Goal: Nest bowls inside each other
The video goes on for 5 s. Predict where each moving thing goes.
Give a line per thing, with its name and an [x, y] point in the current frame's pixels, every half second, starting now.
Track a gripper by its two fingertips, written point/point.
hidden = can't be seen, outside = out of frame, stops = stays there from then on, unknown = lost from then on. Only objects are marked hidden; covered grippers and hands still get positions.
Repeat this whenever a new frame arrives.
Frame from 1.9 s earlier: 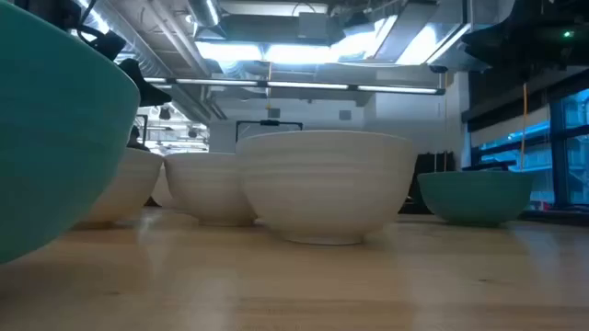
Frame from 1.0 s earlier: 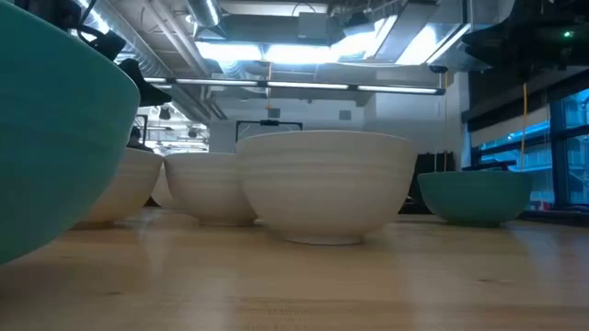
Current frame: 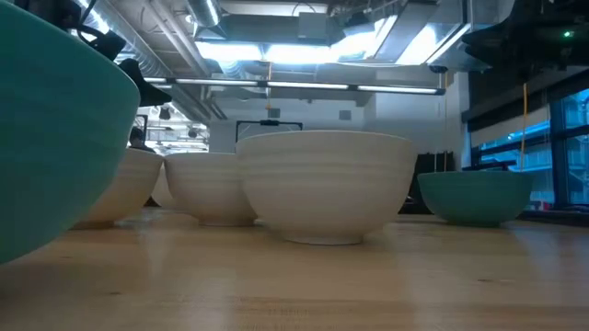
robot's right gripper: [469, 36]/[472, 46] [469, 36]/[472, 46] [467, 41]/[471, 50] [455, 65]/[460, 70] [448, 72]/[454, 74] [443, 79]/[449, 82] [447, 86]/[458, 89] [443, 82]/[456, 88] [441, 86]/[448, 97] [442, 91]/[449, 105] [453, 110]/[463, 124]

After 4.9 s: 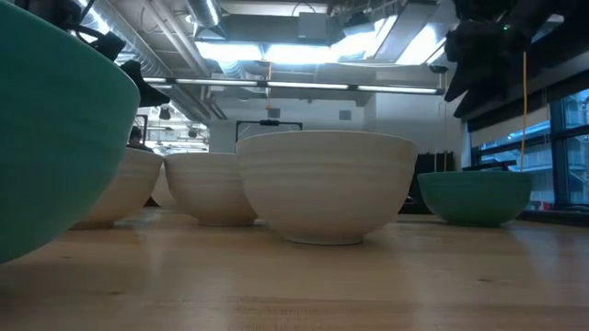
green bowl: [475, 198] [475, 198] [475, 198] [475, 198] [474, 198] [474, 198] [474, 197] [463, 190] [421, 154] [378, 118] [351, 135]
robot's right gripper: [451, 101]/[460, 117] [469, 150]/[482, 154] [480, 178]/[494, 181] [480, 178]/[490, 181] [480, 178]/[487, 180] [492, 180]/[499, 182] [505, 190]/[511, 191] [487, 195]/[488, 195] [452, 155]/[452, 155] [398, 116]/[398, 116] [363, 142]/[363, 142]

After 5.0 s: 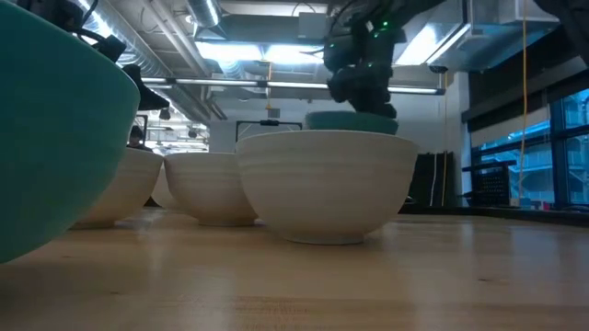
robot's left gripper: [161, 107]/[168, 106] [161, 108]/[168, 107] [160, 113]/[167, 112] [160, 113]/[167, 112] [161, 113]/[167, 111] [161, 112]/[168, 111] [161, 112]/[168, 110] [162, 110]/[169, 108] [171, 51]/[169, 41] [179, 26]/[165, 1] [178, 2]/outside
robot's right gripper: [363, 142]/[363, 142] [354, 159]/[354, 159] [357, 161]/[358, 161] [357, 161]/[358, 162] [347, 145]/[351, 149] [363, 37]/[368, 41] [410, 34]/[415, 38] [415, 55]/[418, 62] [415, 52]/[417, 59] [415, 56]/[418, 64] [416, 57]/[416, 67]

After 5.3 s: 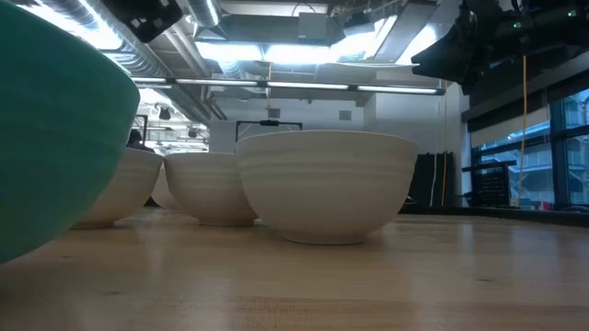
green bowl: [50, 134] [50, 134] [50, 134] [50, 134] [60, 120] [145, 60] [240, 43] [311, 71] [336, 114] hidden hidden
robot's left gripper: [155, 14]/outside [82, 81]/[37, 39] [40, 134]/outside [36, 154]/outside [45, 147]/[43, 145] [176, 100]/[176, 99] [264, 51]/[264, 50] [305, 76]/[305, 76] [323, 120]/[324, 120] [324, 150]/[324, 150] [314, 160]/[314, 160]
robot's right gripper: [416, 57]/[416, 67] [416, 56]/[416, 65] [418, 62]/[418, 72] [418, 62]/[418, 72] [418, 61]/[418, 71] [419, 63]/[418, 73] [419, 66]/[419, 76] [420, 71]/[420, 80] stops

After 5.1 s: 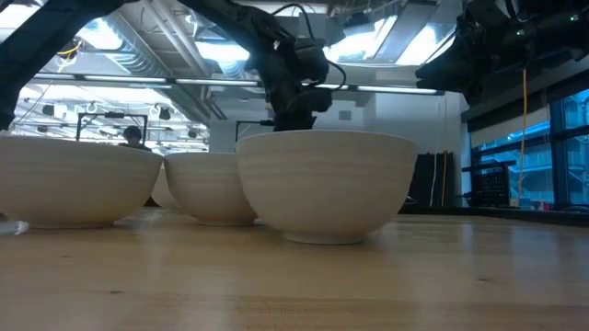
robot's left gripper: [312, 164]/[312, 163] [316, 162]/[317, 161] [325, 153]/[330, 149] [321, 64]/[325, 57] [265, 53]/[268, 45] [205, 84]/[205, 74] [170, 127]/[168, 123] [172, 146]/[166, 149] [174, 164]/[169, 167] [173, 175]/[168, 179] [171, 178]/[169, 179]

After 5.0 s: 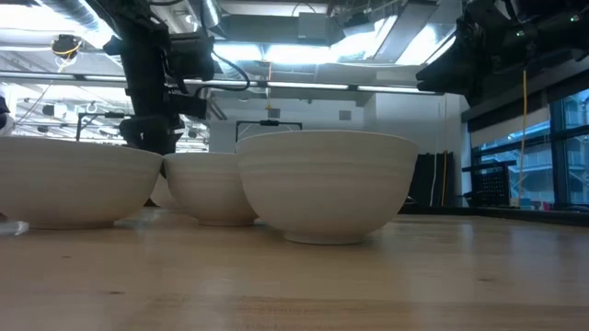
small white bowl: [179, 188] [177, 185] [225, 123] [268, 78] [300, 75] [315, 112] [318, 128] [320, 138] hidden hidden hidden
robot's left gripper: [171, 178]/[169, 179] [171, 178]/[171, 178] [226, 108]/[226, 108] [271, 18]/[271, 18] [308, 53]/[308, 53] [320, 94]/[320, 94] [325, 118]/[325, 118] [325, 134]/[325, 133] [323, 137]/[323, 134] [338, 85]/[339, 78] [286, 32]/[282, 20]

